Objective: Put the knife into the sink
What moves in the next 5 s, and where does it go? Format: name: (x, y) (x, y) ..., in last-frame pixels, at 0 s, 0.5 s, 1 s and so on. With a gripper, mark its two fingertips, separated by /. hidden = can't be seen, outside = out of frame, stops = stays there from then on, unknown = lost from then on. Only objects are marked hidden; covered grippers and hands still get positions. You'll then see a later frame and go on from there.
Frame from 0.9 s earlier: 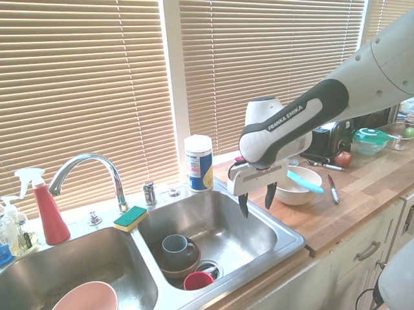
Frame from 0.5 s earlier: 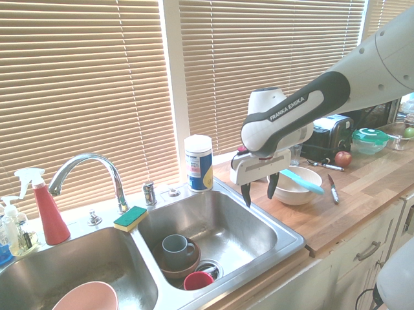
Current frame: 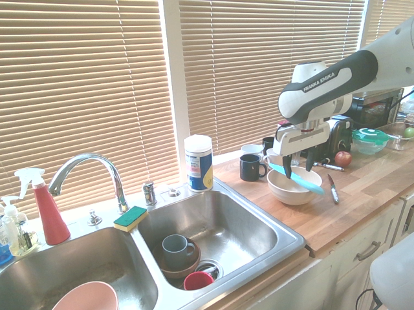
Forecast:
light blue knife: (298, 179) (298, 179) (297, 179) (295, 180) (294, 179) (292, 174) (286, 165) (251, 194) (225, 223) (222, 249) (220, 250)
robot gripper: (289, 178)/(309, 171) (290, 186)/(309, 179) (290, 188)/(305, 182) (291, 187)/(300, 183) (291, 187)/(298, 184) (290, 181)/(297, 178) (284, 171)/(291, 168) (251, 202)/(258, 199) (227, 232)/(233, 228) (228, 259)/(232, 255) (226, 260)/(231, 255)

